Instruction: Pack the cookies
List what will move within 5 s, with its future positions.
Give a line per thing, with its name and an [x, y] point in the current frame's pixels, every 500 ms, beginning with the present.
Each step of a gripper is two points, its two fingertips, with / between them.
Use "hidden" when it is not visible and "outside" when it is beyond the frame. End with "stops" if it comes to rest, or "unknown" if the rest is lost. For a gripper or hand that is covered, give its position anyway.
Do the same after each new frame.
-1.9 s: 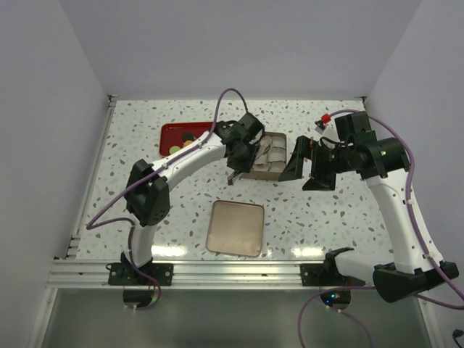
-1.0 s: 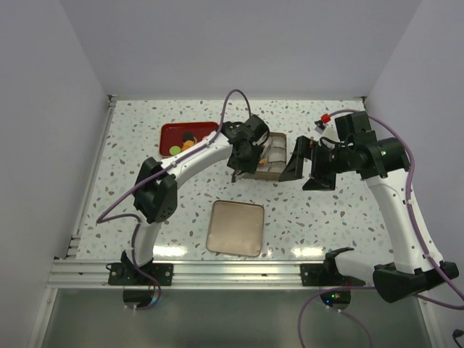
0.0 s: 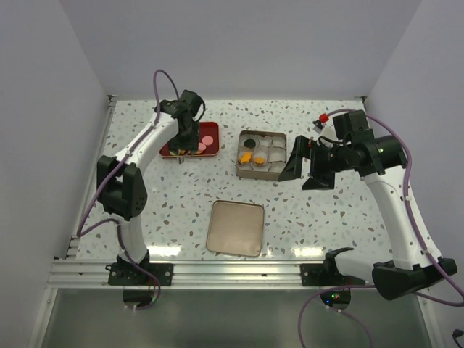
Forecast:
metal tongs: [186, 146] [184, 147] [183, 149] [190, 126] [245, 130] [253, 137] [251, 146] [250, 150] [248, 148] [247, 147] [246, 142]
dark sandwich cookie: hidden hidden hidden hidden [265, 115] [272, 124] [270, 135] [267, 139] [265, 139] stops
robot's left gripper: [178, 153]/[192, 154] [176, 158]/[189, 158] [178, 157]/[186, 158] [186, 134]/[195, 134] [237, 139]/[245, 140] [247, 147]/[255, 148] [244, 160]/[251, 161] [244, 161]/[251, 162] [242, 157]/[249, 158] [240, 156]/[248, 157] [238, 155]/[249, 157]

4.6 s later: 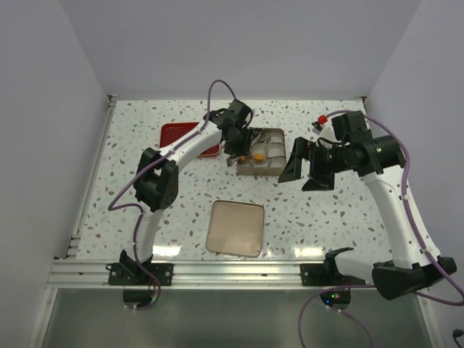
metal tongs: [247, 147] [245, 140] [243, 133] [190, 143] [185, 152] [185, 153] [186, 154] [182, 155] [183, 157] [184, 155] [186, 146]
robot's left gripper: [238, 156]/[248, 157] [238, 153]/[250, 155] [233, 141]/[245, 143] [184, 148]/[195, 149] [176, 160]/[188, 162] [176, 161]/[188, 163] [176, 162]/[188, 164] [173, 163]/[184, 164] [175, 165]/[186, 166] [176, 165]/[186, 166] [181, 155]/[189, 156]

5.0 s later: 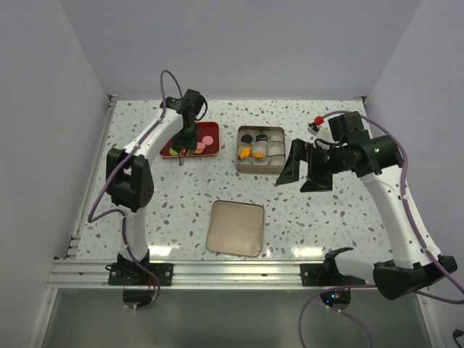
metal tongs: [186, 146] [198, 123] [249, 126] [261, 133] [265, 140] [265, 142] [263, 143] [260, 144] [245, 134] [206, 131] [193, 149]
orange swirl cookie: hidden hidden [262, 107] [273, 116] [274, 124] [273, 126] [275, 131] [276, 138] stops
robot's left gripper: [181, 154]/[189, 154] [195, 132]/[203, 132] [245, 137]/[252, 137] [259, 144]/[266, 143] [259, 151]/[266, 151] [259, 153]/[266, 153] [255, 155]/[264, 155] [253, 157]/[262, 157] [246, 142]/[255, 142] [194, 140]/[204, 140] [185, 160]/[195, 160]

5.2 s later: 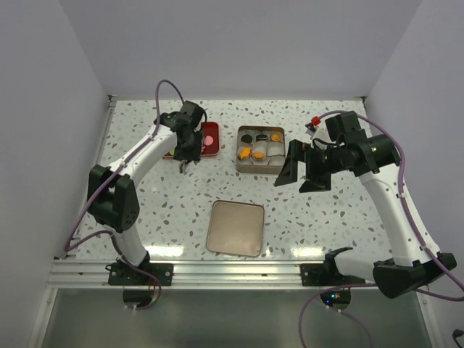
metal tongs: [193, 152] [196, 150] [200, 149] [201, 149] [203, 139] [219, 137] [244, 143] [254, 149] [259, 153] [259, 152] [254, 149]
round pink cookie: [207, 141] hidden hidden hidden hidden hidden [259, 129] [270, 136] [273, 142] [275, 149] [275, 151]
robot's left gripper: [186, 162]/[196, 163] [188, 160]/[199, 161] [192, 157]/[202, 160] [193, 157]/[202, 159] [194, 150]/[202, 152] [207, 142]/[216, 144] [236, 150]/[244, 153] [248, 157]/[255, 160] [251, 160]/[259, 163] [252, 158]/[262, 162] [251, 155]/[261, 159]

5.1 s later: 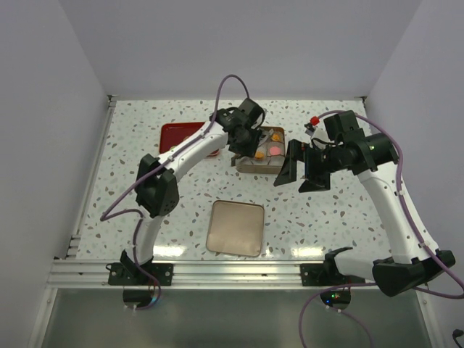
metal tongs: [252, 148] [207, 143] [199, 153] [196, 155] [195, 155] [197, 147] [208, 148] [240, 158] [257, 165] [259, 164] [245, 154]
round orange cookie: hidden [198, 150] hidden hidden hidden hidden hidden hidden [275, 155] [276, 158] [278, 159]
robot's left gripper: [242, 154]/[253, 158] [197, 150]/[209, 153] [187, 160]/[201, 165] [184, 162]/[197, 166] [186, 165]/[195, 168] [190, 151]/[199, 153] [193, 149]/[202, 151] [239, 164]/[247, 168] [250, 175]/[257, 178] [252, 170]/[263, 176] [230, 157]/[242, 161]
robot's right gripper: [276, 183]/[299, 189] [276, 183]/[299, 189] [275, 183]/[298, 190] [275, 183]/[298, 190] [275, 183]/[298, 190] [275, 184]/[298, 190] [275, 184]/[298, 190] [280, 163]/[305, 167] [280, 166]/[305, 170] stops

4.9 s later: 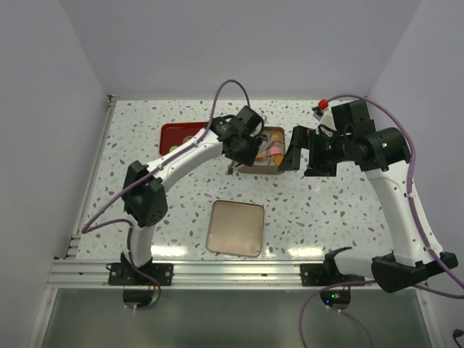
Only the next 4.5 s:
metal tongs: [252, 156] [195, 137] [191, 147] [194, 153] [193, 156] [191, 157] [193, 152] [198, 149] [199, 143] [197, 143]
robot's left gripper: [239, 160]/[251, 164] [186, 145]/[199, 147] [179, 157]/[194, 159] [185, 159]/[197, 161] [184, 163]/[196, 166] [184, 166]/[192, 167] [183, 160]/[195, 162] [187, 157]/[199, 160] [188, 152]/[201, 155] [187, 151]/[200, 154]

